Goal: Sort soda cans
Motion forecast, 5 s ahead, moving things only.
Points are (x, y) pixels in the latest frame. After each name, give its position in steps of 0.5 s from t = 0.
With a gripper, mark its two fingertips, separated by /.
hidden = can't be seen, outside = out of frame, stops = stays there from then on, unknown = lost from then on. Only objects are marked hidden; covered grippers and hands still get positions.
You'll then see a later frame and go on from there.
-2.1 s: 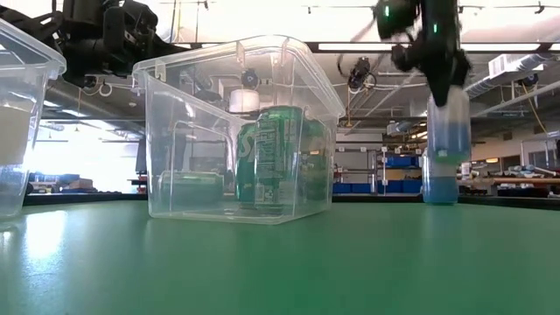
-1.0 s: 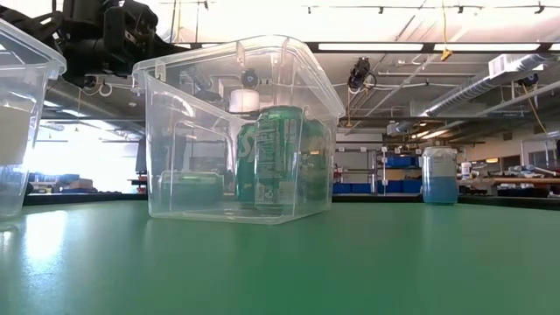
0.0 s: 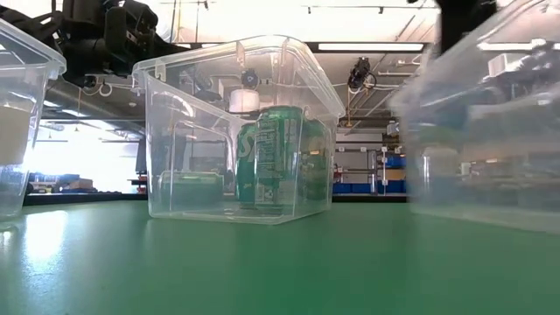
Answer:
white and blue can: (442, 94) (432, 116) (453, 155) (458, 165) stops
clear plastic bin: (512, 118) (468, 129) (471, 130) (473, 132) stops
robot's left gripper: (203, 54)/(203, 54) (203, 56)/(203, 56) (203, 57)/(203, 57) (203, 58)/(203, 58) (203, 58)/(203, 58) (203, 58)/(203, 58) (216, 51)/(215, 50) (197, 59)/(197, 59) (199, 77)/(199, 77) stops
robot's right gripper: (441, 59)/(450, 69) (426, 94)/(434, 96) (450, 137)/(454, 132) (447, 145)/(455, 140) (411, 105)/(419, 109) (439, 131)/(440, 131) (393, 84)/(395, 85) (403, 101)/(407, 101) (413, 117)/(428, 119) (422, 150)/(440, 149) (427, 178)/(442, 176)

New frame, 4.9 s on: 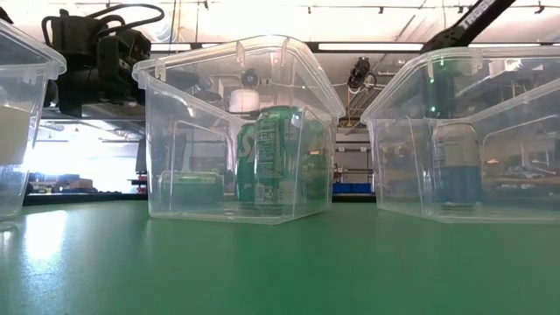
white and blue can: (439, 176) (429, 144) (398, 59) (425, 32) (457, 46) (476, 98) (494, 150) (501, 162) (504, 163) (511, 162) (510, 162)
robot's left gripper: (199, 77)/(199, 77) (199, 78)/(199, 78) (199, 78)/(199, 77) (199, 77)/(199, 77) (199, 77)/(199, 77) (199, 77)/(199, 77) (199, 78)/(199, 77) (199, 77)/(199, 77) (199, 77)/(199, 77) (201, 78)/(201, 78) (222, 86)/(222, 86)
robot's right gripper: (426, 174)/(443, 173) (409, 136)/(421, 137) (385, 42)/(397, 56) outside/(412, 20) (486, 52)/(467, 70) (495, 115)/(473, 121) (497, 157)/(476, 157) (503, 153)/(486, 155) (450, 100)/(449, 114) (474, 138)/(474, 138) (425, 103)/(425, 105)

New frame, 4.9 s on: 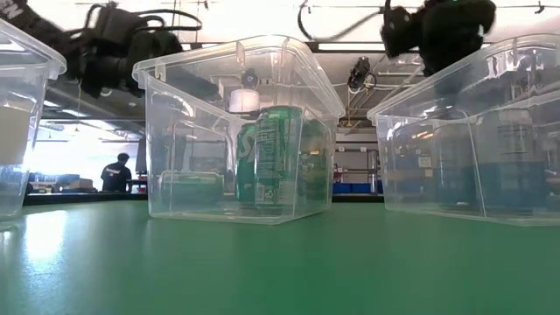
white and blue can: hidden hidden hidden hidden hidden hidden hidden (300, 83) (374, 46) (410, 66) (410, 129)
robot's left gripper: (218, 88)/(218, 88) (227, 76)/(227, 75) (226, 75)/(225, 74) (222, 73)/(221, 73) (214, 61)/(214, 61) (213, 64)/(213, 64) (215, 60)/(215, 60) stops
robot's right gripper: (442, 115)/(442, 116) (330, 76)/(333, 79) (266, 90)/(277, 99) (247, 129)/(265, 136) (250, 137)/(267, 144) (249, 148)/(265, 155) (249, 116)/(261, 122) (291, 53)/(303, 62) outside/(366, 12) (392, 35)/(407, 49) (384, 101)/(401, 108)

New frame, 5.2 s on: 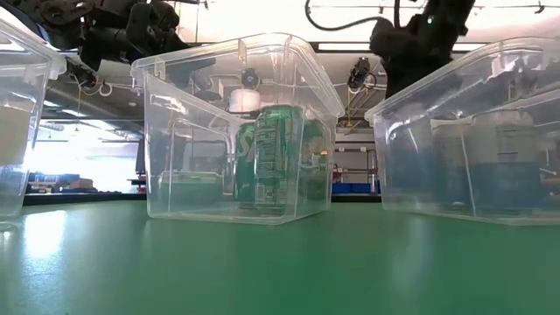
white and blue can: (505, 163) (498, 163) (491, 164) stops
white and blue can: (409, 154) (408, 160) (406, 166) stops
white and blue can: hidden hidden hidden hidden hidden hidden hidden hidden (301, 83) (358, 21) (409, 56)
robot's right gripper: (385, 118)/(402, 124) (381, 135)/(400, 140) (363, 98)/(380, 106) (306, 52)/(321, 68) (269, 66)/(282, 75) (259, 122)/(273, 126) (257, 156)/(271, 160) (260, 149)/(271, 153) (289, 51)/(299, 61) outside/(355, 7) (405, 29)/(421, 46)

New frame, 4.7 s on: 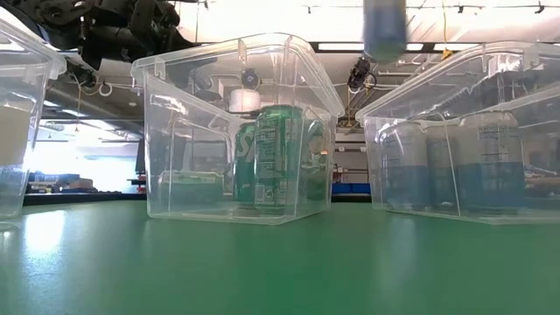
white and blue can: (384, 16) (425, 82) (432, 137) (435, 147) (437, 157) (438, 163) stops
robot's left gripper: (217, 56)/(217, 55) (217, 55)/(217, 55) (217, 55)/(217, 55) (217, 56)/(217, 56) (220, 55)/(220, 55) (223, 13)/(223, 13) (254, 43)/(254, 43) (279, 79)/(279, 79) (295, 124)/(300, 119) (294, 131)/(306, 123) (292, 150)/(306, 143)
robot's right gripper: outside/(387, 13) (407, 59)/(424, 74) (410, 109)/(428, 118) (410, 140)/(429, 146) (400, 134)/(422, 141) (376, 75)/(385, 82) (352, 83)/(354, 83) (363, 82)/(363, 82) (372, 69)/(372, 69) stops

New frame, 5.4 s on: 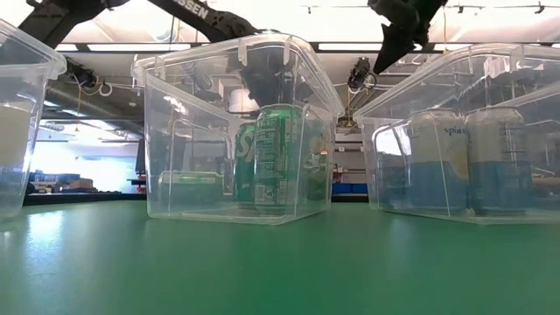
silver Diet Coke can: hidden hidden hidden hidden hidden hidden (296, 65) (257, 37) (185, 20) (82, 5) (14, 5)
robot's left gripper: (294, 154)/(308, 147) (299, 151)/(310, 143) (294, 161)/(309, 151) (307, 162)/(324, 153) (310, 159)/(323, 152) (322, 120)/(335, 110) (299, 60)/(307, 49) (259, 27)/(265, 14) (198, 5)/outside outside outside
robot's right gripper: (375, 71)/(375, 71) (374, 71)/(374, 71) (374, 71)/(374, 71) (374, 71)/(374, 71) (374, 71)/(374, 71) (374, 71)/(374, 71) (374, 71)/(374, 71) (357, 58)/(357, 59) (344, 45)/(344, 45) stops

